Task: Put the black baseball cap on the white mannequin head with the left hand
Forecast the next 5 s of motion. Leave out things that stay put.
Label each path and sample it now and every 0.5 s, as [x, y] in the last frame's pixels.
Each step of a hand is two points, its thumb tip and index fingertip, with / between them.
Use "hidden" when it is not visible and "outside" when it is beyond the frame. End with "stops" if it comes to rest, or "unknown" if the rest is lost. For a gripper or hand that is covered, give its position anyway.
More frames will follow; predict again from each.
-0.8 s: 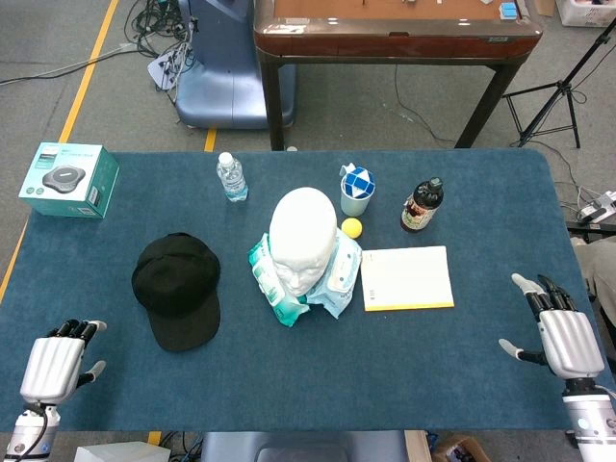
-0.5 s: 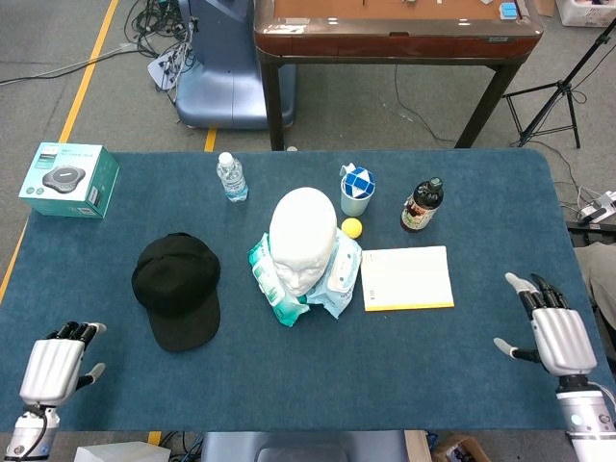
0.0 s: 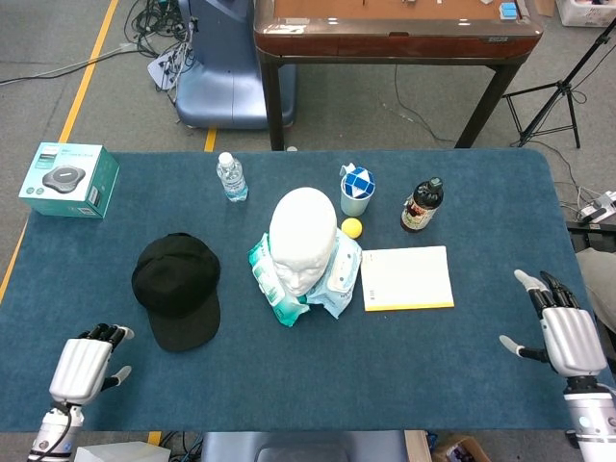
black baseball cap: [177, 290] [177, 290] [177, 290] [177, 290] [177, 290] [177, 289] [176, 284] [172, 272] [171, 264] [169, 258] [162, 253]
left robot hand: [129, 368]/[133, 336] [155, 362]/[153, 343] [178, 357]/[171, 348] [187, 355]/[180, 345] [190, 354]/[184, 344] [189, 351]/[183, 339] [186, 343]/[180, 327] [178, 327]/[173, 308] [176, 317]/[169, 300] [172, 311]/[167, 297] [168, 306]/[164, 295]

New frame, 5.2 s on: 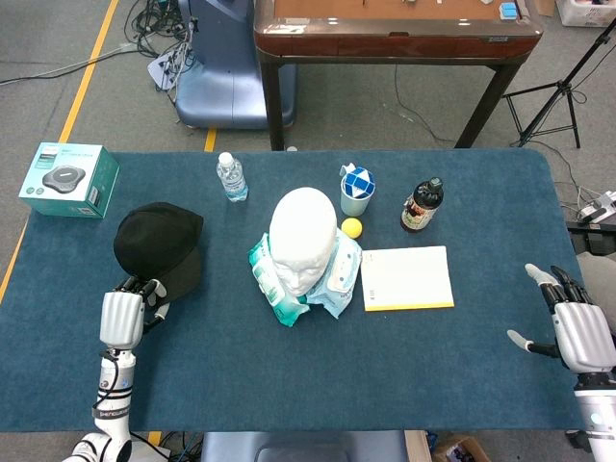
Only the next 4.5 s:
black baseball cap: [159, 251] [155, 238] [157, 216] [177, 199] [236, 201] [295, 227] [306, 251] [296, 252] stops
left robot hand: [167, 304]/[164, 295] [160, 288]/[153, 284] [158, 272]/[150, 268] [174, 261]/[168, 257] [226, 269]/[227, 263] [287, 298]/[286, 291] [299, 317]/[303, 315] [281, 312]/[285, 304] [262, 296]/[278, 273] [188, 302]/[205, 269]
right robot hand: [508, 331]/[526, 266] [510, 332]/[530, 266] [511, 333]/[532, 266] [513, 333]/[535, 266] [516, 332]/[539, 265] [521, 330]/[546, 263] [524, 328]/[549, 262] [522, 328]/[546, 262] [519, 328]/[542, 262] [516, 328]/[537, 263]

